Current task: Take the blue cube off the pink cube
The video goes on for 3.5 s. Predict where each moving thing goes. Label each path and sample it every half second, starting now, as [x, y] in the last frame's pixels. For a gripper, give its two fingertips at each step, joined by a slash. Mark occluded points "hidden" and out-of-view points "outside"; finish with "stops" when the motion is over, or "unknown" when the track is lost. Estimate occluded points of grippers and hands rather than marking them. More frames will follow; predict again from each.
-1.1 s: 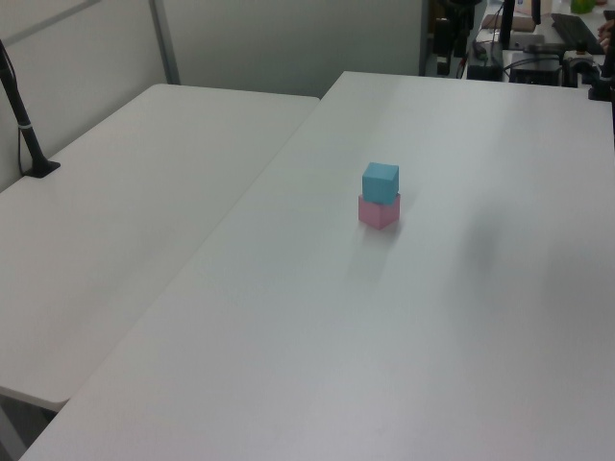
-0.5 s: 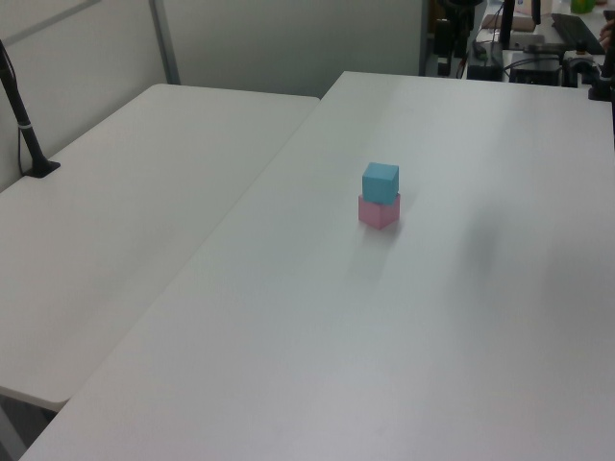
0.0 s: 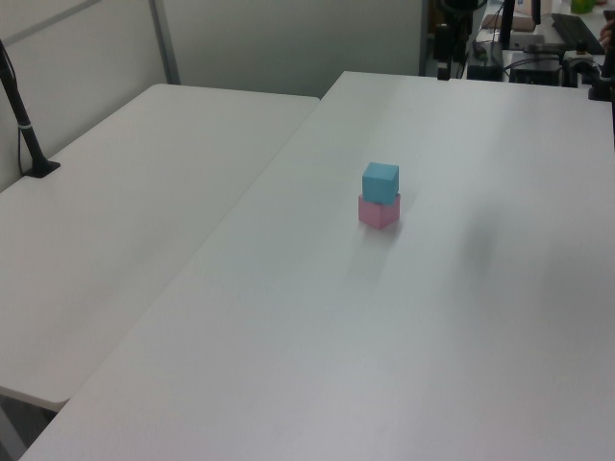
blue cube: [381, 183] [381, 183] [380, 183] [380, 182] [396, 148] [409, 149] [409, 159] [409, 159]
gripper: [458, 64]/[444, 81] [412, 129]/[402, 150] [394, 162]/[384, 186] [386, 177]/[379, 192] [402, 142]/[397, 156] [413, 149]/[409, 164] [415, 131]/[407, 154] [430, 82]/[418, 104]

